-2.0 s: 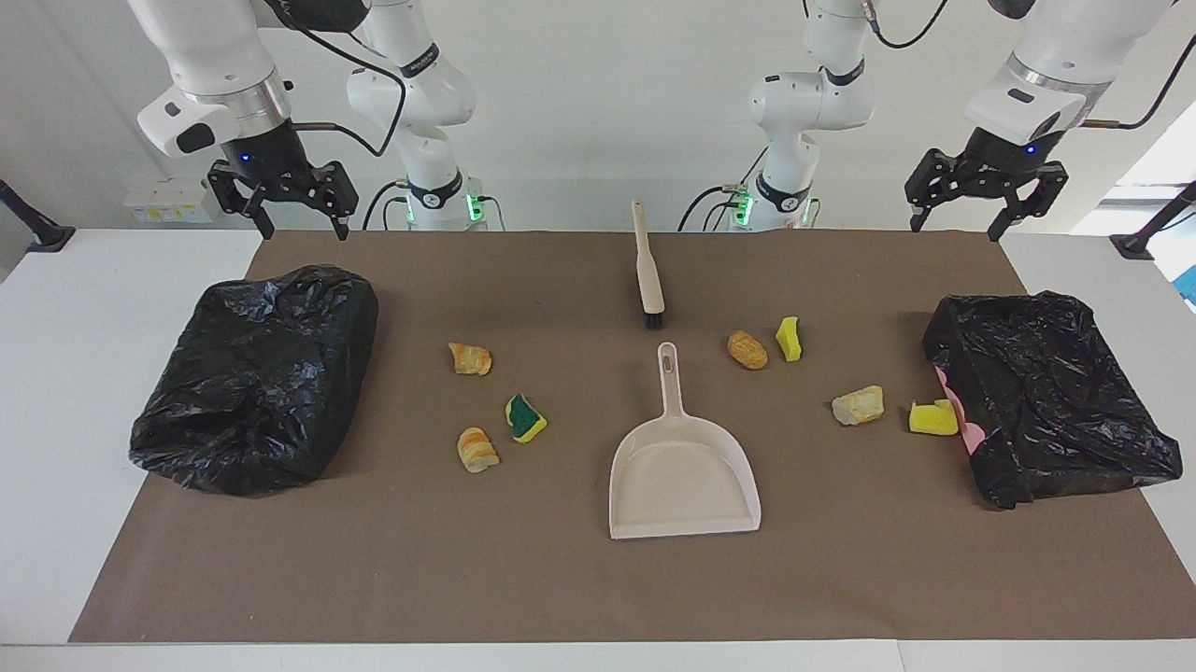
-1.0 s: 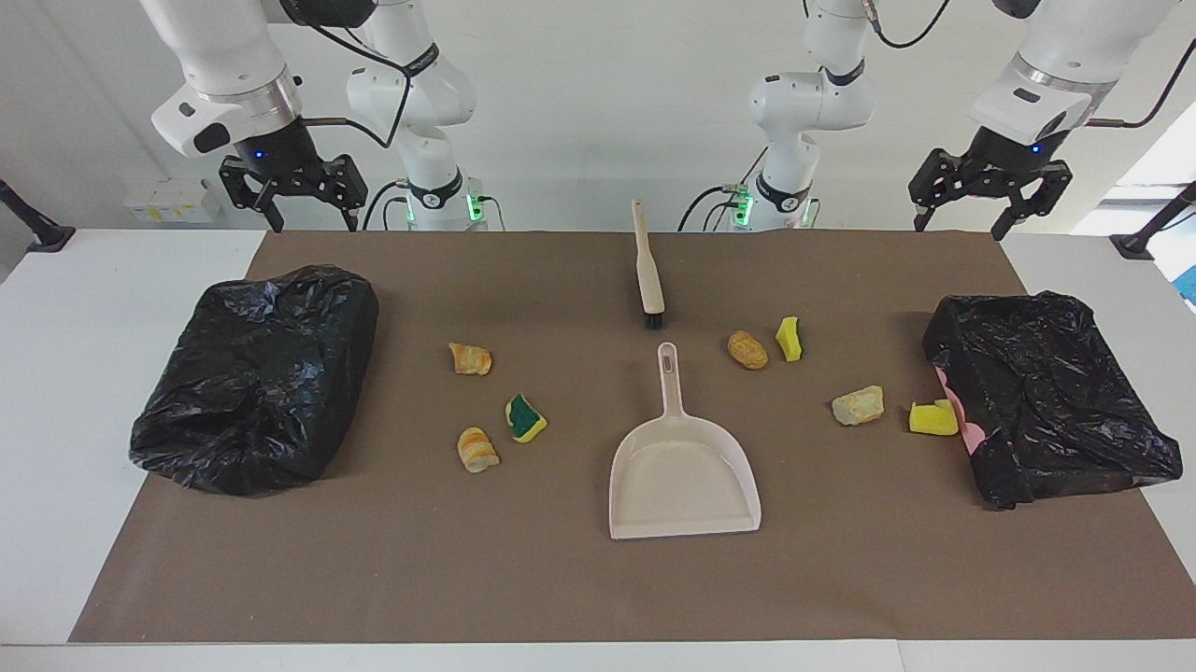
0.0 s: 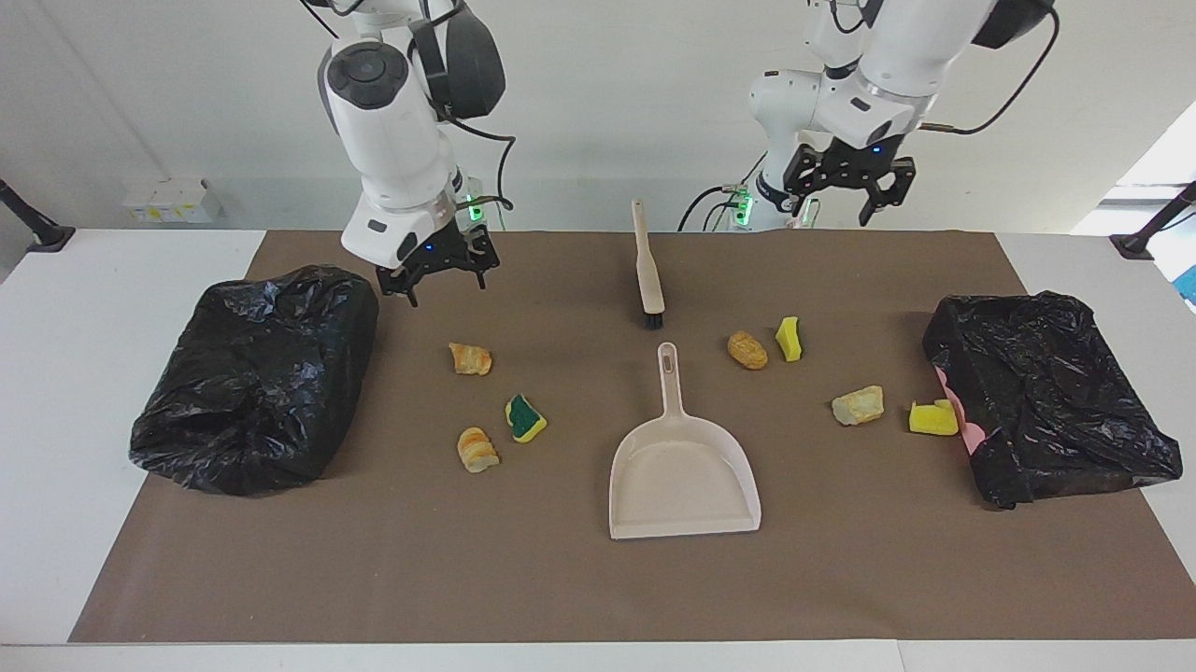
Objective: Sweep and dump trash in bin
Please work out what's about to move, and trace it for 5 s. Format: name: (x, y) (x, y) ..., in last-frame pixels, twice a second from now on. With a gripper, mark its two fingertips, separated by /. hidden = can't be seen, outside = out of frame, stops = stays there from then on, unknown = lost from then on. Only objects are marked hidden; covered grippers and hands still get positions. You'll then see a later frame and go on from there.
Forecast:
beige dustpan: (682, 465) (682, 465) (682, 465) (682, 465) (682, 465) (683, 466) (679, 469) (665, 475) (636, 464) (619, 443) (596, 384)
beige hand brush: (648, 271) (648, 271) (648, 271) (648, 271) (648, 271) (675, 275) (753, 301) (855, 350) (926, 378) (921, 386) (838, 390)
pale bread chunk: (858, 405) (858, 405) (858, 405) (858, 405) (858, 405) (858, 405) (858, 405) (858, 405) (858, 405) (845, 407) (801, 416)
yellow sponge piece: (933, 418) (933, 418) (933, 418) (933, 418) (933, 418) (933, 418) (933, 418) (933, 418) (930, 418) (910, 418) (843, 418)
robot's left gripper: (795, 213)/(858, 221) (686, 218)/(739, 223) (637, 228)/(683, 234) (618, 235)/(660, 240) (633, 240)/(647, 241) (654, 237)/(667, 237) (727, 263)/(740, 260) (825, 308)/(839, 304) (909, 335)/(925, 331) (909, 343)/(925, 340) (812, 342)/(827, 341)
robot's right gripper: (420, 303)/(482, 287) (493, 345)/(549, 327) (543, 367)/(598, 351) (609, 380)/(663, 370) (636, 389)/(688, 383) (648, 389)/(684, 385) (656, 389)/(675, 387) (639, 395)/(657, 392) (582, 384)/(600, 378) (524, 355)/(537, 343) (514, 353)/(520, 337)

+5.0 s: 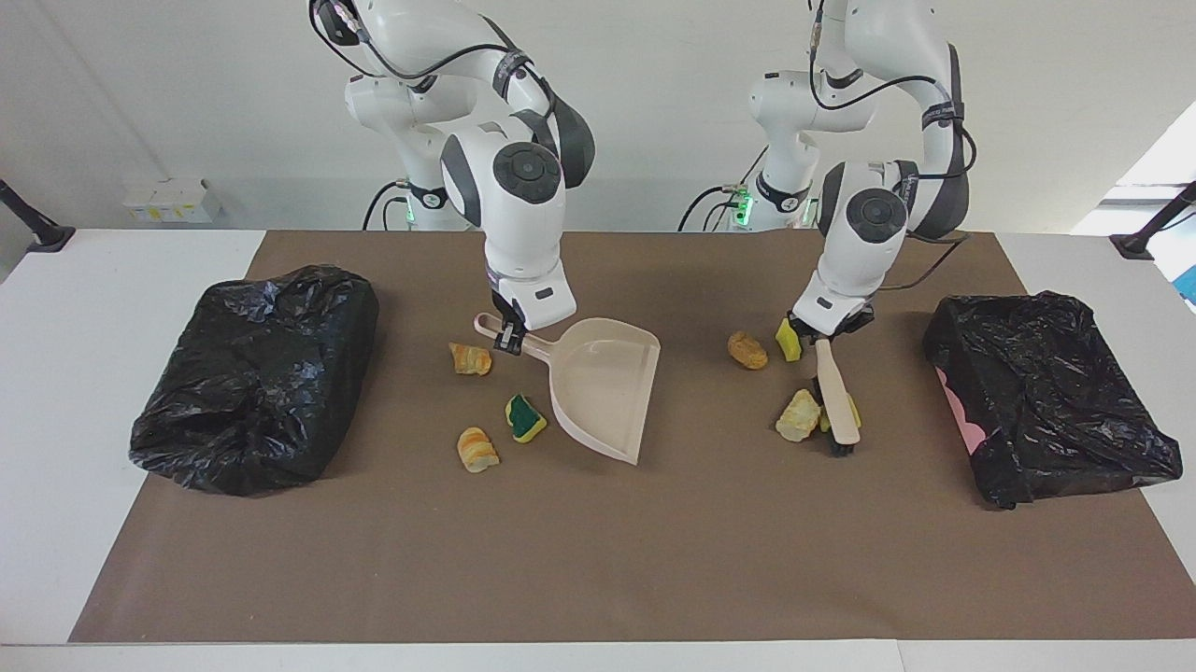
beige dustpan: (594, 381) (594, 379) (589, 368) (589, 364) (595, 356) (623, 362) (641, 361) stops
beige hand brush: (833, 390) (830, 388) (821, 319) (820, 312) (788, 305) (762, 318) (744, 321) (706, 320) (673, 319) (702, 329) (788, 364)
brown oval bread roll: (747, 349) (747, 349) (747, 349) (747, 349) (747, 349) (747, 349) (732, 352) (689, 347) (640, 332) stops
small yellow-green sponge piece: (789, 338) (789, 338) (789, 338) (788, 338) (784, 341) (769, 352) (749, 357) (701, 363) (648, 364) stops
pale bread chunk: (798, 416) (791, 416) (771, 415) stops
robot's left gripper: (809, 341)/(823, 340) (794, 300)/(808, 299) (794, 275)/(807, 272) (795, 262)/(807, 256) (754, 272)/(764, 267) (725, 288)/(737, 285) (704, 285)/(716, 283) (671, 277)/(683, 277) (652, 272)/(665, 273) (716, 291)/(729, 292) (847, 330)/(862, 332)
robot's right gripper: (515, 353)/(521, 337) (516, 350)/(520, 335) (512, 350)/(516, 335) (515, 347)/(516, 332) (519, 346)/(520, 332) (574, 362)/(574, 349) (581, 358)/(581, 344) (566, 348)/(566, 334) stops

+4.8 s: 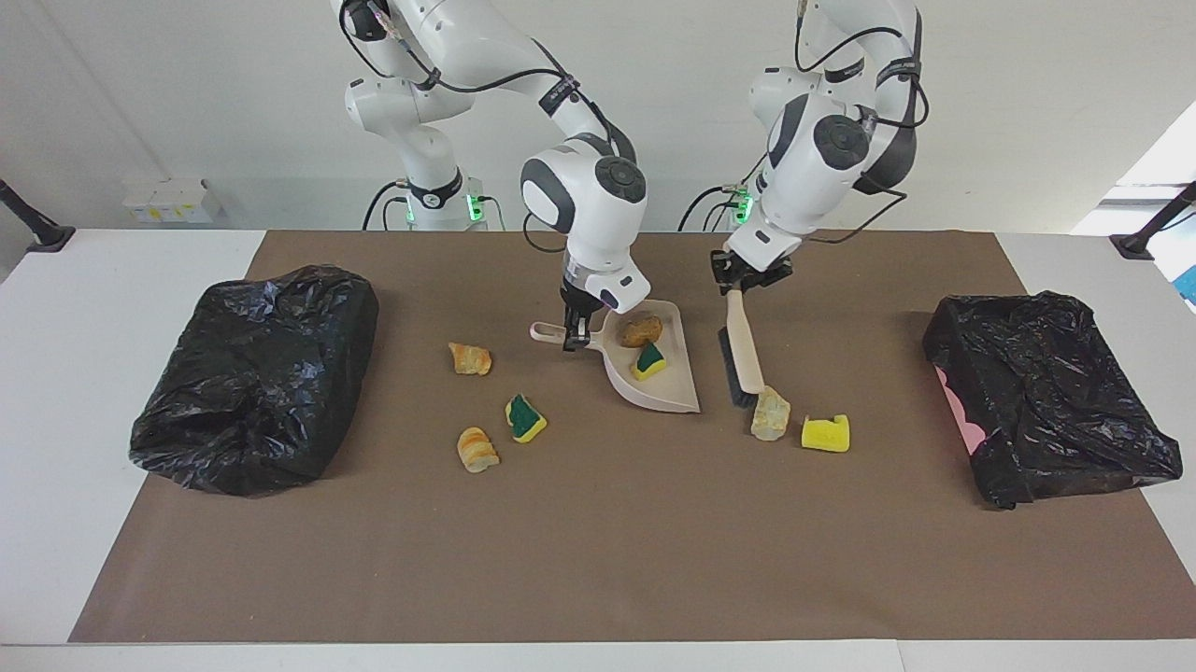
beige dustpan: (639, 355) (639, 356) (639, 358) (639, 360) (638, 361) (637, 363) (638, 367) (631, 379) (573, 377) (510, 372) (395, 367)
beige hand brush: (740, 340) (864, 402) (862, 422) (820, 417) (774, 398) (725, 372) (742, 370) (774, 377) (742, 358) (707, 336) (671, 292)
brown oval bread roll: (641, 332) (641, 334) (642, 335) (643, 337) (643, 338) (644, 336) (647, 337) (641, 347) (582, 344) (519, 339) (412, 332)
small yellow-green sponge piece: (648, 362) (650, 364) (649, 366) (648, 369) (647, 370) (643, 369) (640, 372) (632, 385) (574, 385) (513, 383) (402, 378)
pale bread chunk: (770, 414) (770, 414) (768, 413) (755, 408) (725, 390) (687, 375) (671, 375) (665, 387) (609, 383) (548, 376) (439, 369)
yellow sponge piece: (826, 433) (826, 433) (813, 429) (787, 417) (753, 394) (687, 363) (648, 350) (641, 362) (581, 360) (516, 355) (402, 349)
robot's left gripper: (797, 311)/(811, 313) (904, 357)/(920, 360) (869, 371)/(885, 375) (809, 356)/(822, 362) (740, 327)/(753, 333) (711, 315)/(725, 319) (761, 333)/(776, 334) (763, 327)/(777, 327) (743, 322)/(758, 322) (703, 299)/(717, 299) (652, 252)/(665, 251)
robot's right gripper: (569, 350)/(569, 336) (569, 349)/(569, 335) (568, 347)/(570, 333) (568, 347)/(570, 333) (568, 347)/(570, 334) (567, 348)/(570, 335) (569, 355)/(572, 342) (554, 365)/(558, 352) (510, 371)/(514, 356) (432, 373)/(435, 357) (309, 371)/(314, 354)

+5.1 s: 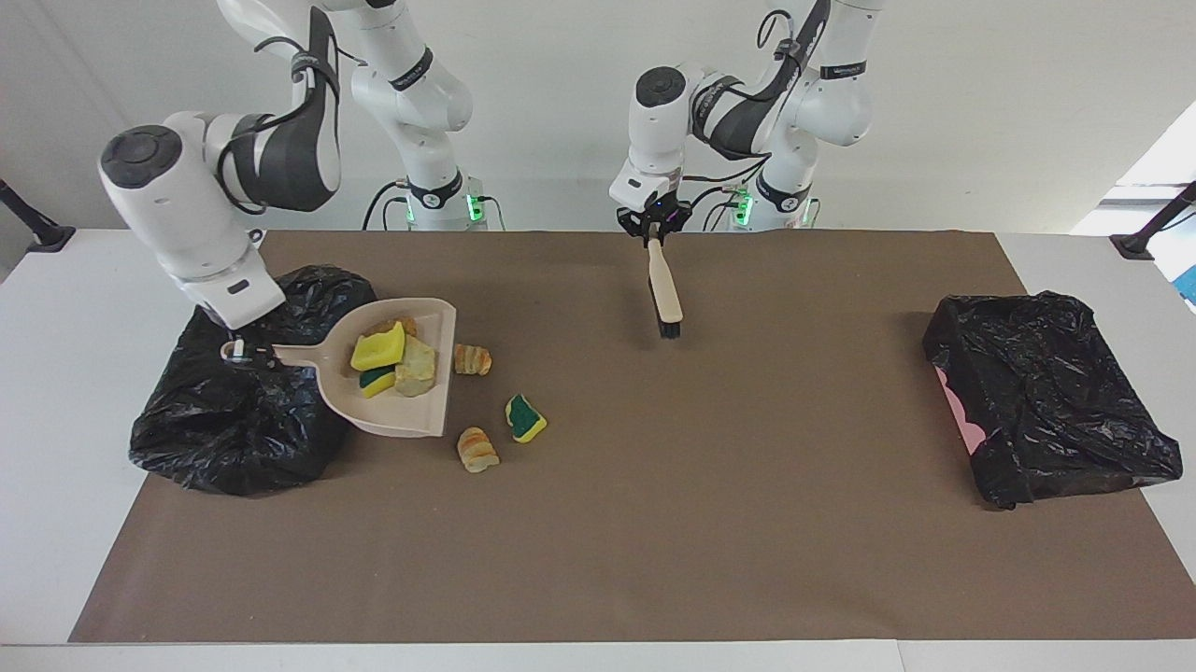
beige dustpan: (370, 366) (235, 348) (197, 332) (169, 309) (158, 306) (225, 320) (296, 337) (405, 382) (518, 411) (586, 416) (614, 418)
brown oval bread roll: (389, 330) (261, 314) (233, 300) (289, 309) (289, 310) hidden hidden (288, 310) stops
small yellow-green sponge piece: (377, 377) (235, 357) (202, 339) (244, 331) (245, 338) hidden (245, 340) stops
pale bread chunk: (415, 368) (276, 353) (245, 344) (265, 355) (264, 353) hidden (263, 353) stops
yellow sponge piece: (377, 347) (242, 329) (215, 316) (279, 329) (302, 332) (305, 332) hidden (305, 332) stops
robot's left gripper: (647, 247)/(659, 246) (633, 241)/(645, 240) (634, 239)/(645, 238) (634, 239)/(647, 238) (628, 250)/(670, 250) (678, 266)/(730, 270) (767, 262)/(828, 271) (858, 228)/(927, 235) (885, 211)/(955, 218) (896, 211)/(966, 216) (902, 205)/(973, 210)
robot's right gripper: (282, 369)/(288, 352) (130, 332)/(141, 316) (77, 297)/(88, 280) (70, 264)/(82, 249) (51, 250)/(65, 235) (106, 267)/(120, 253) (232, 309)/(245, 295) (354, 345)/(369, 333) (470, 344)/(487, 336) (585, 340)/(603, 338) (627, 359)/(645, 358)

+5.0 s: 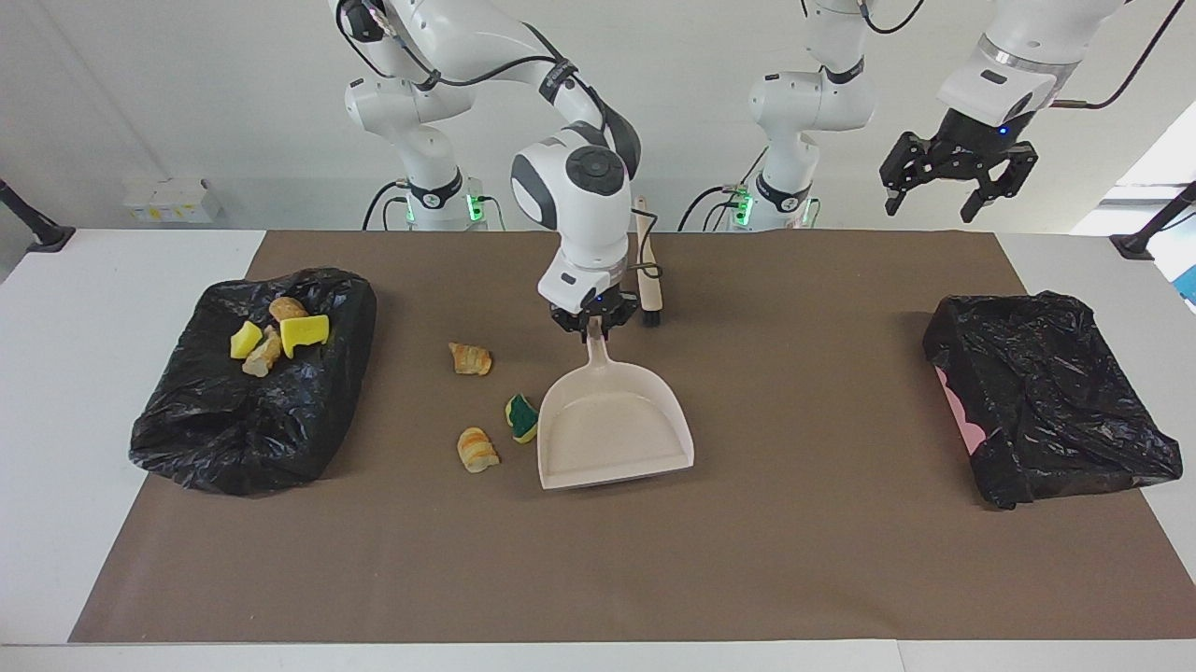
beige dustpan: (611, 416) (640, 434) stops
beige hand brush: (648, 271) (648, 271) (648, 271) (648, 271) (648, 271) (648, 271) (648, 271) (643, 270) (597, 275) (512, 302) (432, 331)
robot's left gripper: (902, 205)/(972, 210) (904, 205)/(974, 210) (904, 205)/(974, 210) (904, 205)/(974, 210) (904, 205)/(974, 210) (904, 205)/(974, 209) (903, 204)/(973, 209) (872, 206)/(943, 214) (759, 272)/(824, 282) (662, 332)/(720, 339) (619, 356)/(669, 361)
robot's right gripper: (627, 357)/(644, 357) (617, 348)/(662, 347) (620, 288)/(670, 284) (632, 251)/(678, 247) (624, 233)/(665, 229) (631, 235)/(662, 231) (633, 237)/(660, 235) (639, 230)/(651, 230) (601, 224)/(614, 226) (522, 250)/(535, 253) (449, 281)/(461, 285)

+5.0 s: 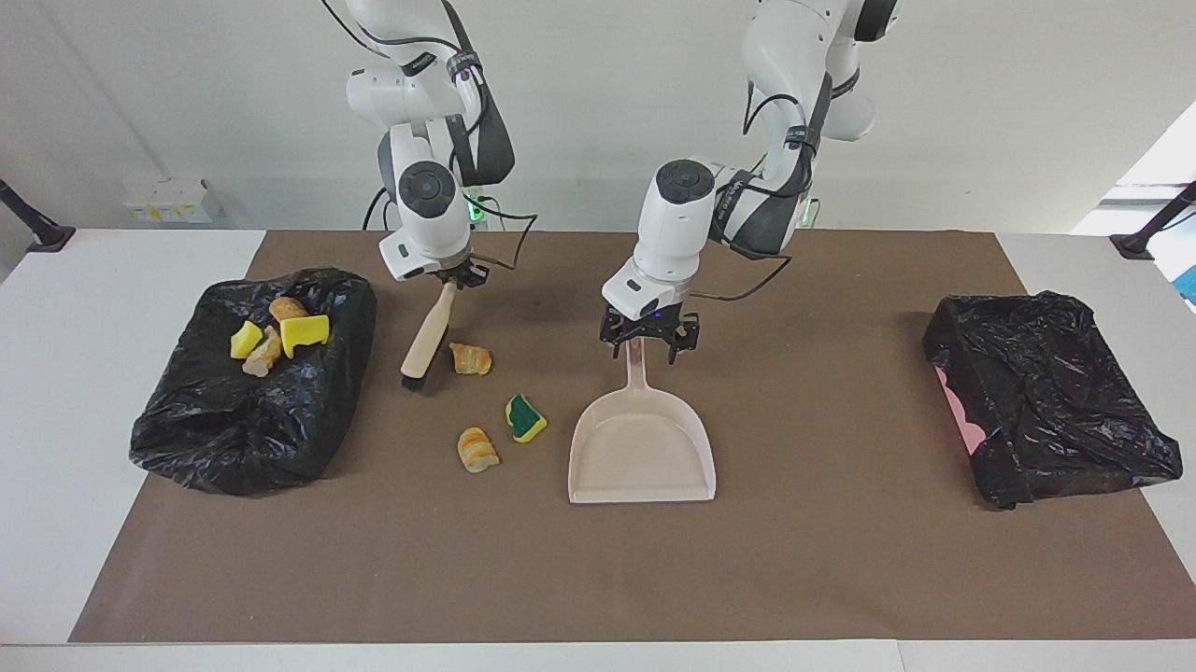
beige dustpan: (641, 435) (641, 435) (641, 435) (640, 436) (639, 442) (656, 446) (674, 439) (676, 429) (670, 395) (667, 388) (666, 385)
beige hand brush: (428, 332) (453, 338) (483, 349) (506, 357) (461, 379) (447, 401) (443, 415) (445, 418) (489, 399) (517, 387) (588, 362)
golden croissant piece: (471, 358) (482, 364) (510, 376) (533, 385) (536, 385) (536, 385) (536, 385) (536, 385) (538, 383) (556, 378) (623, 359)
green-topped sponge piece: (525, 418) (525, 418) (526, 424) (527, 427) (527, 427) (527, 427) (527, 427) (527, 427) (548, 424) (577, 417) (656, 400)
striped croissant piece: (476, 448) (476, 448) (476, 448) (476, 448) (476, 448) (476, 448) (480, 448) (480, 448) (519, 435) (546, 426) (618, 408)
robot's left gripper: (619, 356)/(669, 361) (625, 357)/(669, 361) (625, 361)/(665, 365) (627, 363)/(660, 367) (640, 368)/(656, 371) (680, 372)/(697, 377) (719, 368)/(735, 378) (736, 354)/(747, 367) (729, 340)/(738, 354) stops
robot's right gripper: (448, 282)/(461, 286) (465, 290)/(478, 293) (478, 304)/(491, 306) (504, 301)/(517, 301) (438, 322)/(453, 321) (418, 345)/(432, 342) (417, 361)/(431, 358) (438, 358)/(451, 355) (488, 337)/(501, 335) (545, 317)/(558, 316) (601, 304)/(614, 301)

